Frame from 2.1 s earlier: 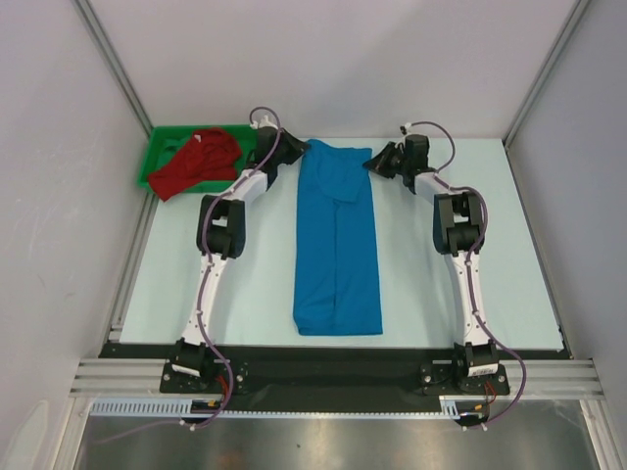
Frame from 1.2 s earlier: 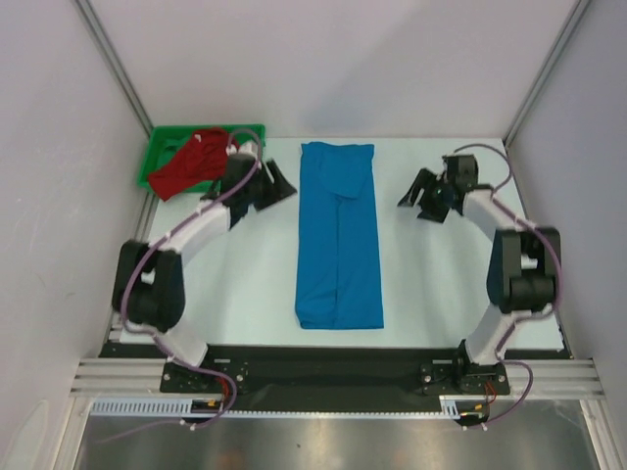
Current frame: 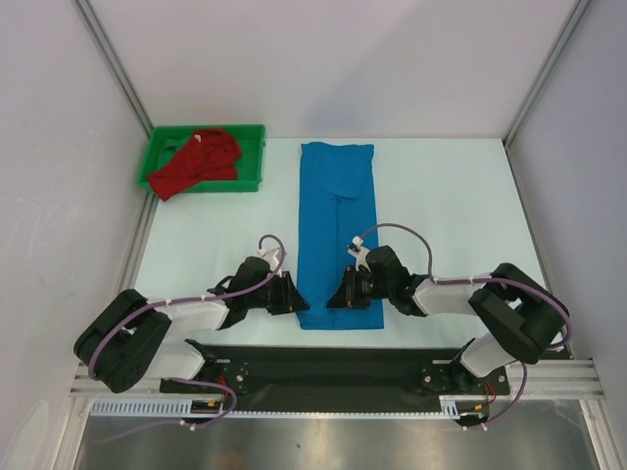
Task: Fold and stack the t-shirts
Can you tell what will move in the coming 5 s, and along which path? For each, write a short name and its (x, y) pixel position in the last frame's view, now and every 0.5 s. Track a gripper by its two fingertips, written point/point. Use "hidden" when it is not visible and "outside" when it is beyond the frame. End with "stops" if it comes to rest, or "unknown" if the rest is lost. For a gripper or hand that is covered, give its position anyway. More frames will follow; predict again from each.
robot's left gripper: (304, 307)/(308, 306) (300, 308)/(306, 308) (301, 318)/(306, 318) (295, 320)/(301, 319) (303, 319)/(309, 319) (291, 324)/(304, 322) (286, 329)/(297, 324) (292, 326)/(301, 321) (295, 327)/(300, 324) (297, 329)/(305, 325) (301, 329)/(301, 329)
robot's right gripper: (327, 306)/(328, 306) (324, 311)/(324, 311) (324, 315)/(325, 315) (329, 320)/(329, 320) (365, 313)/(366, 313) (374, 319)/(379, 321) (385, 318)/(397, 325) (382, 321)/(393, 328) (376, 322)/(386, 328) (375, 324)/(383, 329) (380, 329)/(380, 329)

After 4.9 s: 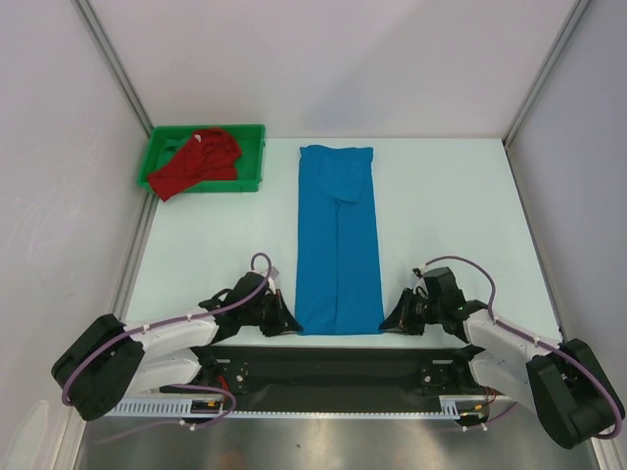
blue t-shirt: (338, 244) (338, 240) (338, 212) (338, 205) stops
robot's left gripper: (301, 329)/(301, 329) (301, 319)/(301, 319) (311, 218)/(311, 218) (310, 207)/(310, 207) (306, 206)/(306, 206) (303, 208)/(303, 208) (294, 199)/(304, 193) (315, 227)/(324, 223) (309, 192)/(319, 188) (301, 184)/(310, 180) (313, 247)/(317, 245)
robot's right gripper: (380, 328)/(381, 328) (382, 313)/(382, 313) (369, 214)/(369, 214) (375, 205)/(375, 205) (374, 207)/(374, 207) (373, 203)/(373, 203) (382, 200)/(391, 204) (339, 221)/(351, 221) (352, 187)/(365, 187) (360, 195)/(371, 196) (358, 244)/(358, 244)

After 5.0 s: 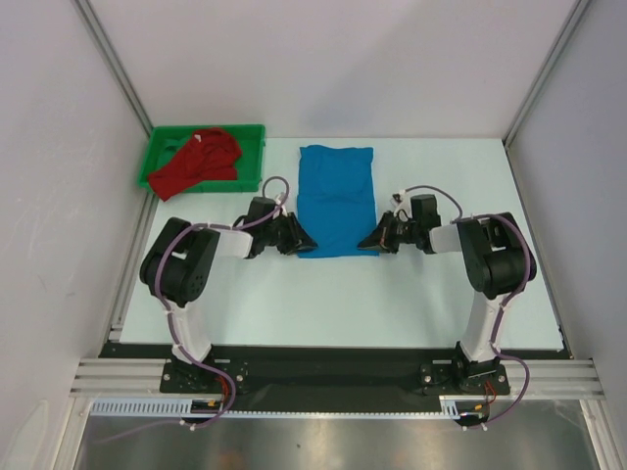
robot's left gripper: (312, 247)/(316, 245) (312, 238)/(319, 235) (309, 251)/(314, 249) (308, 220)/(316, 217) (310, 205)/(316, 200) (302, 196)/(309, 190) (312, 217)/(319, 213) (302, 250)/(309, 246) (287, 274)/(295, 262) (302, 263)/(305, 250) (302, 260)/(303, 248)
robot's right gripper: (359, 246)/(359, 246) (355, 236)/(355, 236) (368, 249)/(368, 249) (371, 223)/(371, 223) (357, 203)/(357, 203) (378, 193)/(378, 193) (370, 197)/(370, 197) (360, 252)/(360, 252) (368, 259)/(377, 271) (372, 246)/(375, 260) (377, 247)/(379, 256)

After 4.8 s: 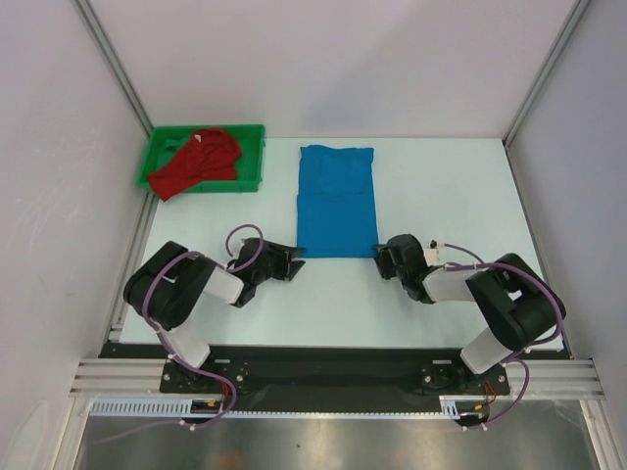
blue t-shirt: (338, 204) (338, 204) (338, 204) (340, 220) (342, 243) (341, 230) (340, 215) (341, 211) (340, 209) stops
robot's left gripper: (302, 261)/(304, 249) (301, 256)/(303, 247) (302, 253)/(302, 253) (302, 273)/(302, 273) (302, 293)/(302, 293) (304, 262)/(304, 262) (304, 192)/(304, 192) (310, 179)/(310, 179) (308, 179)/(308, 179) (309, 179)/(309, 179) (293, 180)/(301, 171)
robot's right gripper: (376, 247)/(378, 258) (378, 248)/(379, 255) (379, 255)/(379, 255) (385, 272)/(385, 272) (388, 300)/(388, 300) (396, 265)/(396, 265) (378, 191)/(378, 191) (378, 183)/(378, 183) (380, 184)/(380, 184) (382, 182)/(382, 182) (396, 170)/(406, 181)

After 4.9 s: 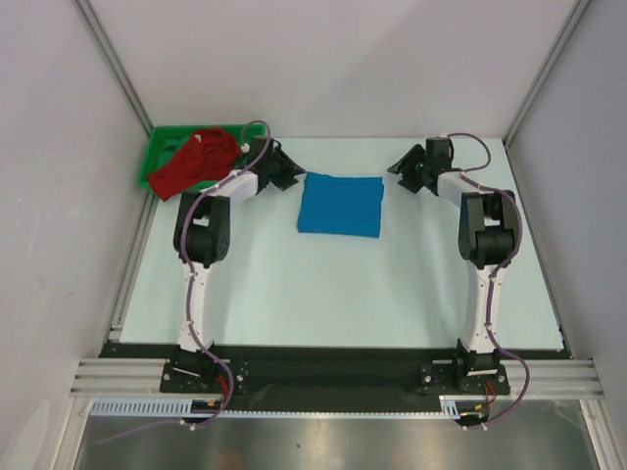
blue t-shirt: (341, 206) (341, 206) (341, 205) (341, 205) (341, 207) (341, 207) (341, 207) (351, 210) (386, 222) (466, 268) (499, 292)
robot's left gripper: (297, 180)/(304, 171) (324, 169)/(328, 165) (312, 174)/(317, 169) (302, 168)/(308, 163) (318, 221)/(321, 216) (291, 218)/(297, 213) (279, 215)/(286, 211) (272, 235)/(280, 233) (273, 241)/(280, 239) (278, 248)/(284, 249) (287, 255)/(292, 256)
robot's right gripper: (390, 171)/(400, 182) (358, 175)/(361, 177) (375, 177)/(376, 179) (382, 165)/(385, 168) (342, 220)/(344, 224) (379, 220)/(387, 231) (376, 175)/(392, 186) (367, 186)/(376, 191) (420, 222)/(420, 222) (510, 300)/(510, 300) (529, 328)/(529, 328)

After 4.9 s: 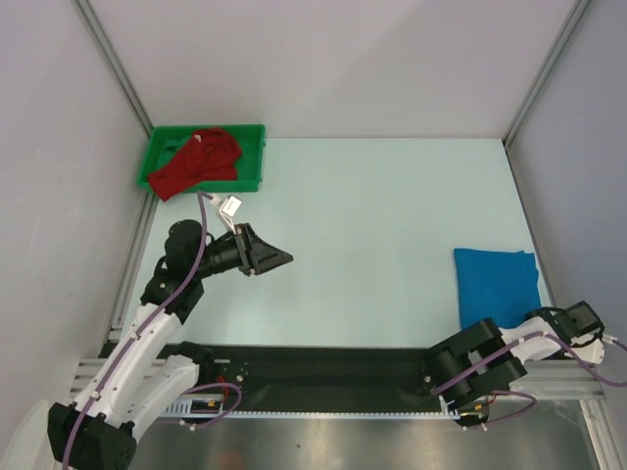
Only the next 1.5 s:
blue t-shirt: (498, 291) (506, 299) stops
robot's right gripper: (529, 328)/(529, 328) (541, 333)/(541, 333) (550, 312)/(549, 346) (513, 216)/(536, 248)

